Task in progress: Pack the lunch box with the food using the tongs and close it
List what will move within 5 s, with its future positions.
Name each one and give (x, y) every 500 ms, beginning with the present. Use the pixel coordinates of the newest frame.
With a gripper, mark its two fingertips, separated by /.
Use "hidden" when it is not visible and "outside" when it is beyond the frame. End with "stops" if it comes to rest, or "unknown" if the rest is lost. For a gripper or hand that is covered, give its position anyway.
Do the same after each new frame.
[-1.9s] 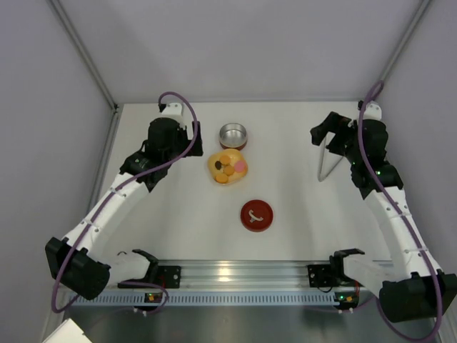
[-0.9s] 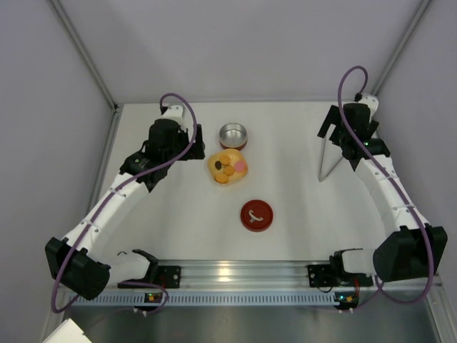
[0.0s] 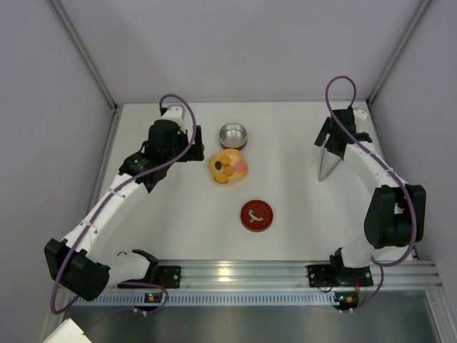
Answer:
metal tongs: (334, 153) (334, 153) (335, 153) (334, 151) (330, 142) (310, 139) (276, 146) (246, 162) (238, 162) (237, 162) (235, 166)
right gripper: (317, 144)/(349, 159) (315, 154)/(348, 168) (319, 158)/(349, 170) (322, 155)/(343, 164) (321, 146)/(340, 153) (305, 148)/(320, 144) (277, 156)/(287, 147) (249, 171)/(257, 162) (241, 171)/(249, 161) (239, 171)/(248, 161) (237, 173)/(245, 165)

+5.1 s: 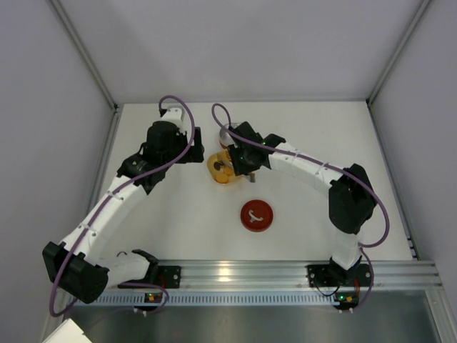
metal tongs: (235, 166) (235, 166) (238, 152) (240, 124) (239, 130) (239, 136) (239, 143) (235, 159) (232, 169) stops
orange round cookie: (225, 160) (226, 159) (228, 141) (231, 112) (231, 121) (232, 129) (235, 135) hidden hidden hidden hidden
right gripper: (237, 174)/(244, 165) (238, 173)/(244, 165) (238, 160)/(246, 153) (241, 134)/(250, 127) (240, 139)/(249, 132) (240, 144)/(249, 136) (239, 152)/(251, 141) (236, 168)/(247, 157) (234, 178)/(243, 167) stops

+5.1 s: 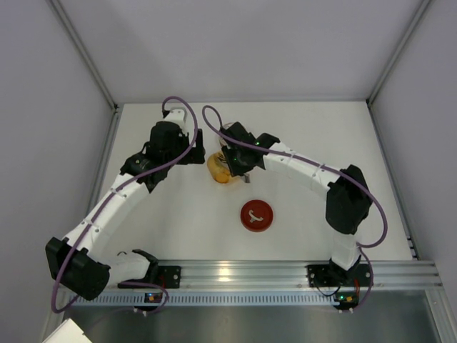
metal tongs: (231, 167) (237, 145) (238, 133) (236, 139) (249, 147) (246, 166) (245, 170) (241, 175) (240, 179) (238, 181) (238, 177)
black round cookie: (221, 159) (226, 133) (229, 122) (227, 130) (228, 133) stops
right gripper: (233, 175)/(240, 167) (238, 155)/(246, 148) (239, 143)/(247, 136) (236, 147)/(248, 138) (247, 157)/(259, 148) (249, 174)/(256, 163) (247, 179)/(255, 167) (244, 184)/(251, 172) (242, 188)/(250, 175) (240, 189)/(249, 178) (240, 184)/(247, 175)

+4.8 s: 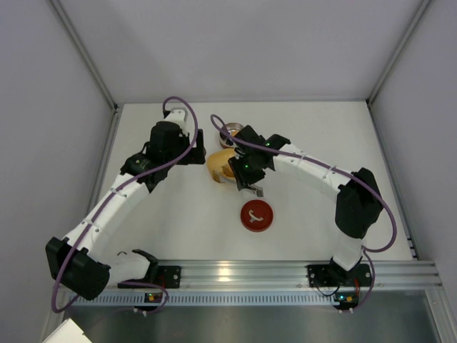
metal tongs: (238, 181) (238, 172) (239, 166) (243, 145) (241, 137) (242, 139) (247, 144) (241, 164) (241, 170) stops
orange round cookie: (221, 176) (224, 169) (226, 160) (231, 136) (232, 130) (231, 138) (233, 139) (233, 139) (233, 139) hidden hidden
right gripper: (240, 189)/(248, 178) (241, 179)/(247, 171) (242, 173)/(248, 165) (243, 152)/(251, 145) (243, 144)/(250, 137) (242, 145)/(252, 137) (248, 152)/(258, 142) (243, 171)/(252, 161) (241, 177)/(251, 167) (240, 179)/(248, 170) (239, 178)/(247, 169)

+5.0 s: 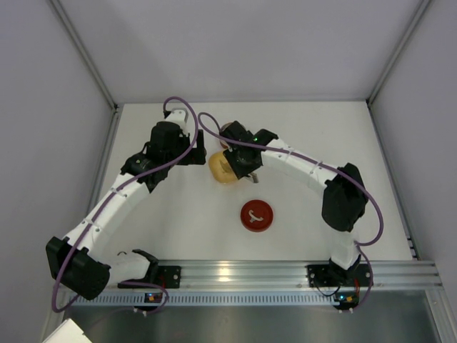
metal tongs: (239, 170) (239, 162) (241, 142) (242, 139) (243, 139) (249, 146) (249, 162) (248, 168) (248, 170) (248, 173) (248, 175)
orange round cookie: (228, 164) (228, 154) (232, 133) (232, 132) (234, 136) (237, 137) (238, 137) (238, 137) hidden hidden hidden
right gripper: (239, 178)/(247, 169) (238, 172)/(246, 163) (242, 150)/(250, 142) (243, 146)/(251, 139) (243, 145)/(253, 137) (250, 155)/(260, 145) (247, 171)/(259, 161) (247, 175)/(258, 165) (247, 178)/(258, 168) (246, 182)/(257, 172) (246, 184)/(256, 175)

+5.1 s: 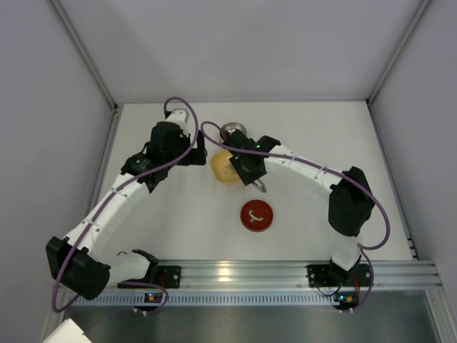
metal tongs: (248, 175) (246, 168) (246, 147) (243, 142) (241, 139) (240, 137) (292, 130) (303, 142) (300, 149) stops
right gripper: (246, 184)/(256, 175) (244, 177)/(253, 169) (244, 155)/(253, 148) (243, 148)/(252, 142) (240, 145)/(251, 138) (240, 143)/(252, 132) (285, 139)/(304, 138) (292, 149)/(313, 152) (289, 154)/(314, 157) (284, 164)/(312, 167) (264, 200)/(280, 196)

